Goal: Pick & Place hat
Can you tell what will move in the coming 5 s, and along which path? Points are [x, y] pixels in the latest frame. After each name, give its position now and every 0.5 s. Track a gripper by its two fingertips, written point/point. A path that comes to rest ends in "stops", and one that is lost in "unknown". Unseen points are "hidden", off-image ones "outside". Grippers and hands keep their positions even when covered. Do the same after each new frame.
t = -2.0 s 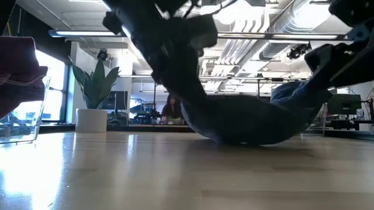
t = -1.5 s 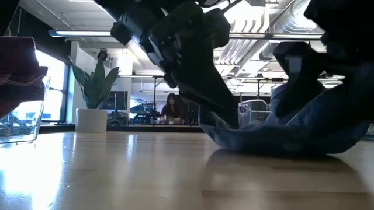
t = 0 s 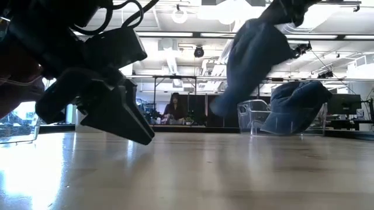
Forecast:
blue denim cap: [253, 63] [263, 75] [274, 87] [281, 97] [282, 102] [283, 107] [284, 108] [286, 107] stops
robot's right gripper: [253, 27]/[253, 27] [273, 19]/[274, 19] [259, 45]/[259, 45] [274, 70]/[275, 70] [282, 67]/[288, 65] [281, 89]/[283, 88] [292, 93]/[292, 93] [311, 86]/[311, 86] [295, 85]/[296, 84] [259, 88]/[262, 88] [267, 96]/[268, 95]

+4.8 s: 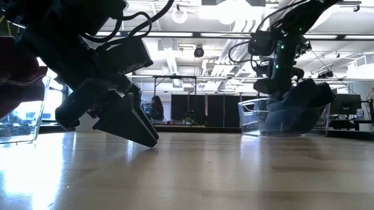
robot's left gripper: [157, 140]/[155, 145] [156, 141]/[154, 146] [156, 141]/[154, 146] [156, 141]/[154, 146] [155, 142]/[153, 147] [192, 77]/[191, 75] [161, 35]/[161, 34] [122, 51]/[122, 51] [90, 42]/[90, 42] [93, 62]/[93, 62] [95, 54]/[95, 54]
robot's right gripper: [275, 103]/[275, 103] [259, 77]/[261, 78] [264, 101]/[264, 101] [246, 101]/[246, 100] [241, 85]/[241, 85] [280, 62]/[280, 62] [305, 48]/[304, 48] [329, 27]/[328, 27] [309, 36]/[309, 36] [298, 44]/[298, 45] [296, 48]/[296, 48]

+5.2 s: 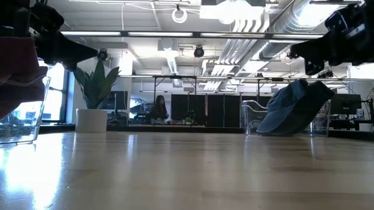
robot's right gripper: [292, 50]/[292, 50] [290, 59]/[290, 59] [287, 61]/[286, 62] [294, 52]/[294, 52] stops

